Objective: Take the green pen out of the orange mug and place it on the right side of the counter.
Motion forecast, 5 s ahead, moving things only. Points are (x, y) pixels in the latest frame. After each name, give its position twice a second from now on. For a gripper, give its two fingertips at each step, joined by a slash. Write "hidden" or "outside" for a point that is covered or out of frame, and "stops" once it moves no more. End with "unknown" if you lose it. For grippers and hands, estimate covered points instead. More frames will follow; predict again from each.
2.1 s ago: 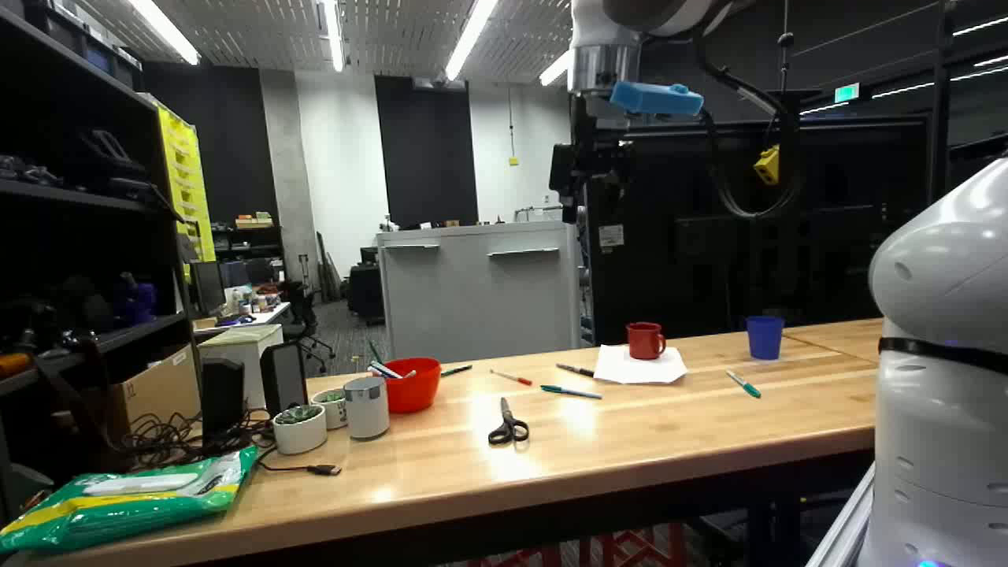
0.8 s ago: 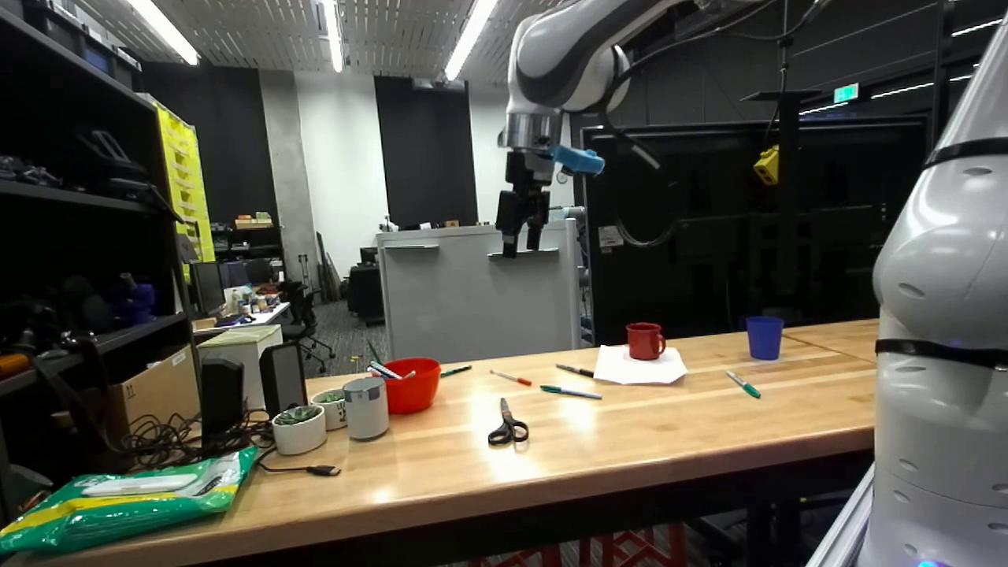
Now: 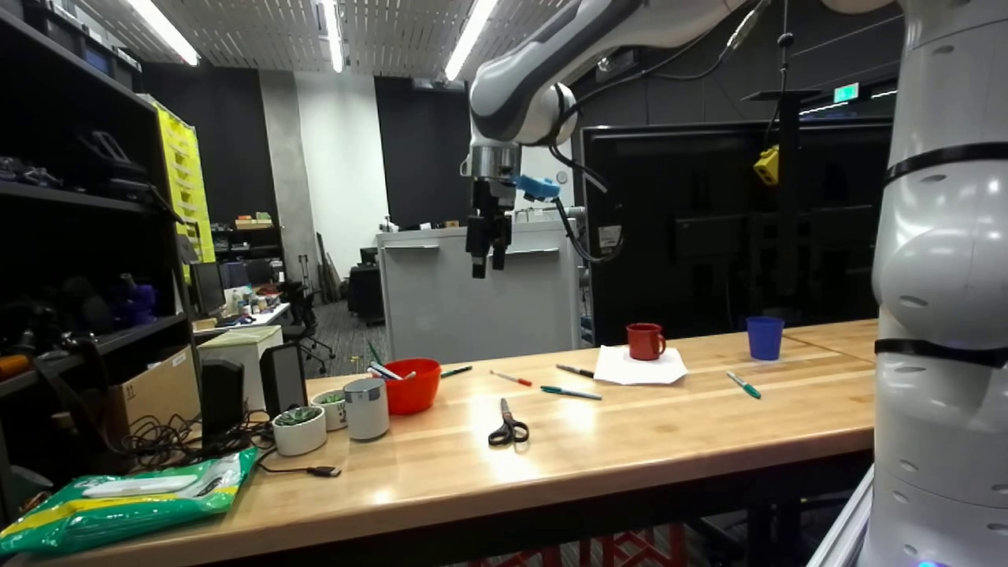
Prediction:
gripper: (496, 272)/(479, 280) (459, 290)/(435, 300) (429, 333)/(403, 344) (428, 326)/(403, 337) (420, 326)/(395, 335) (410, 336)/(386, 343) (397, 342)/(374, 347) (387, 350)/(365, 354) (376, 357)/(367, 359) (370, 355)/(367, 355) (367, 338)/(365, 339)

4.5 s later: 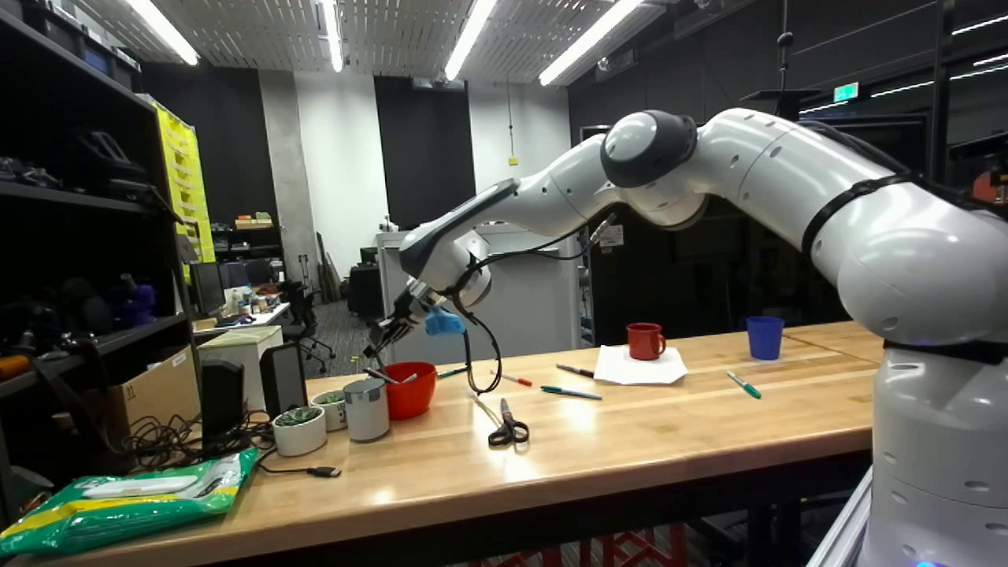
green pen: (383, 372) (388, 353) (406, 331) (466, 317) (534, 332) (586, 342) (639, 352) (686, 365) (706, 378) (695, 391) (679, 400)
gripper: (370, 355)/(368, 356) (367, 339)/(365, 340) (384, 311)/(381, 312) (449, 298)/(446, 299) (511, 324)/(508, 325) (552, 339)/(549, 340) (610, 345)/(608, 347) (659, 361)/(656, 363) (680, 374)/(677, 376) (668, 387)/(666, 388) (655, 393)/(649, 396)

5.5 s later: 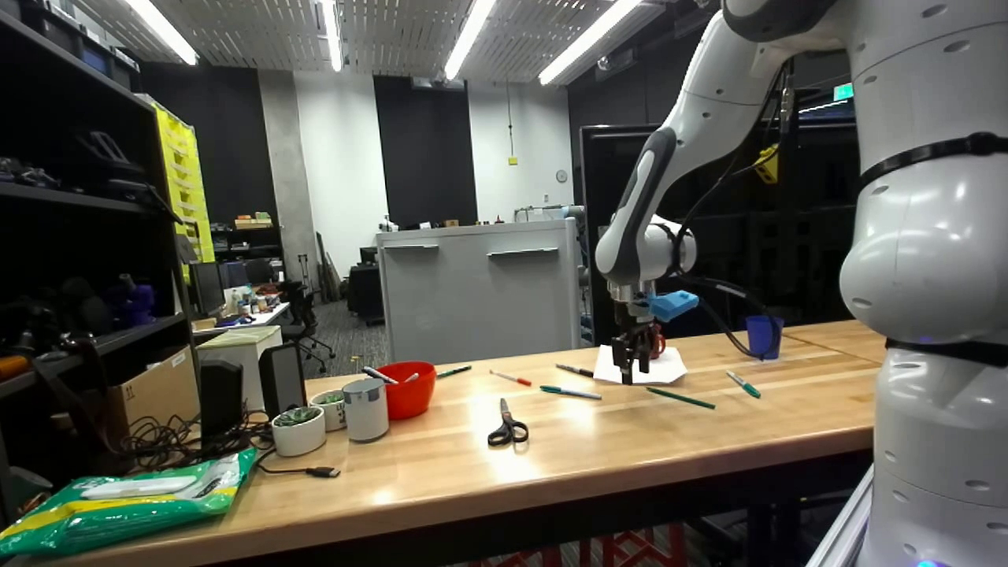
gripper: (644, 374)/(629, 385) (588, 334)/(563, 346) (544, 318)/(509, 324) (584, 323)/(545, 331) (609, 320)/(569, 330) (630, 328)/(594, 340) (661, 335)/(631, 350) (685, 345)/(656, 359) (714, 355)/(685, 368) (733, 372)/(708, 385) (716, 383)/(708, 387)

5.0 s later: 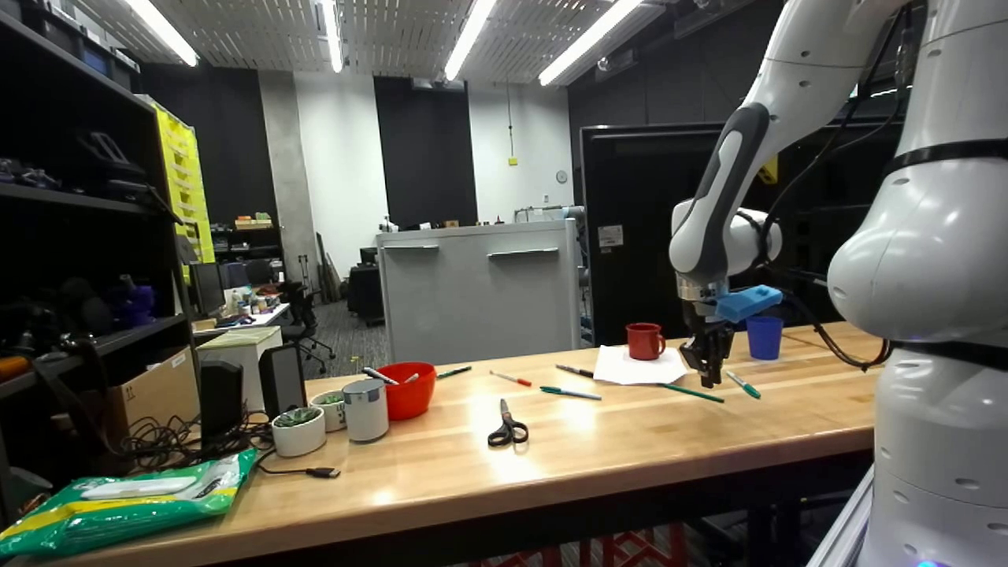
gripper: (716, 383)/(708, 387) (702, 389)/(701, 389) (701, 394)/(700, 394) (705, 405)/(704, 405) (707, 407)/(707, 407) (707, 405)/(707, 405) (710, 403)/(710, 403) (713, 402)/(712, 402) stops

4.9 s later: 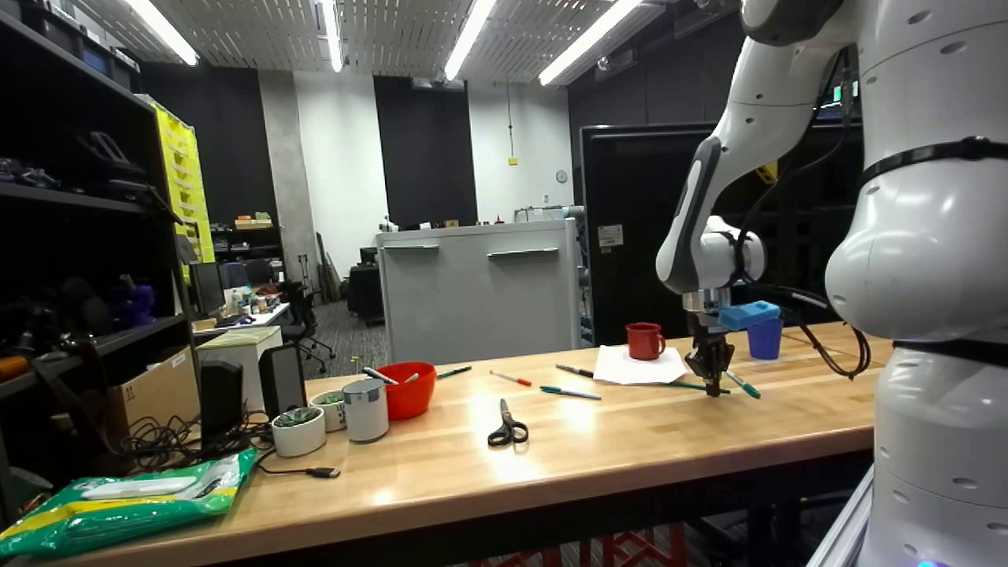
gripper: (714, 395)/(714, 395) (712, 392)/(712, 392) (707, 380)/(707, 380) (699, 368)/(699, 369) (695, 375)/(695, 375) (697, 381)/(697, 382) (695, 385)/(695, 385) (694, 386)/(693, 386) (692, 387)/(692, 388) (692, 392)/(692, 392) (690, 397)/(690, 397)

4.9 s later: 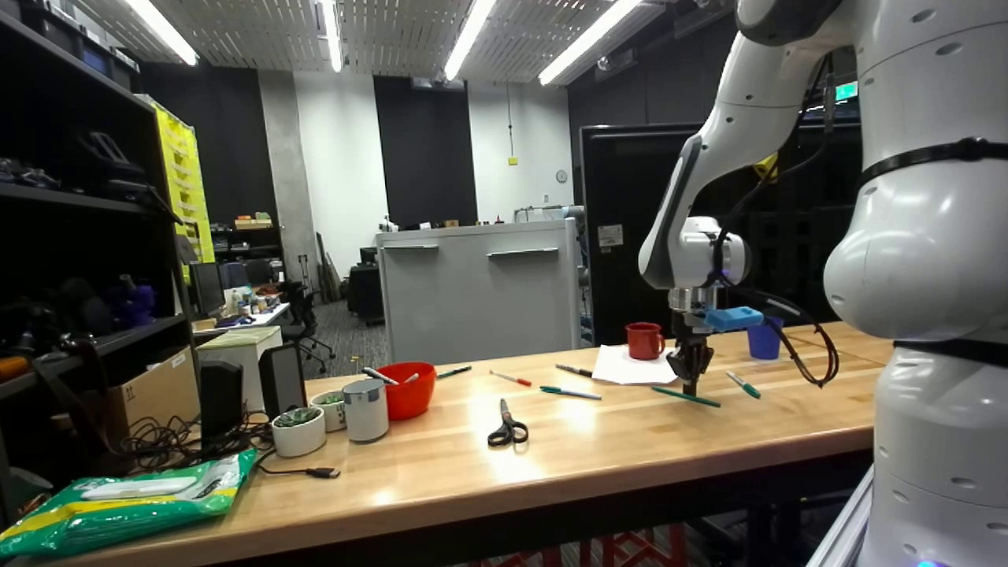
gripper: (690, 396)/(690, 397) (689, 400)/(688, 401) (686, 403)/(686, 403) (685, 404)/(685, 405) (685, 396)/(685, 396) (675, 375)/(675, 375) (666, 374)/(666, 374) (667, 384)/(667, 384) (675, 402)/(675, 402) (685, 421)/(685, 421) (686, 421)/(686, 421)

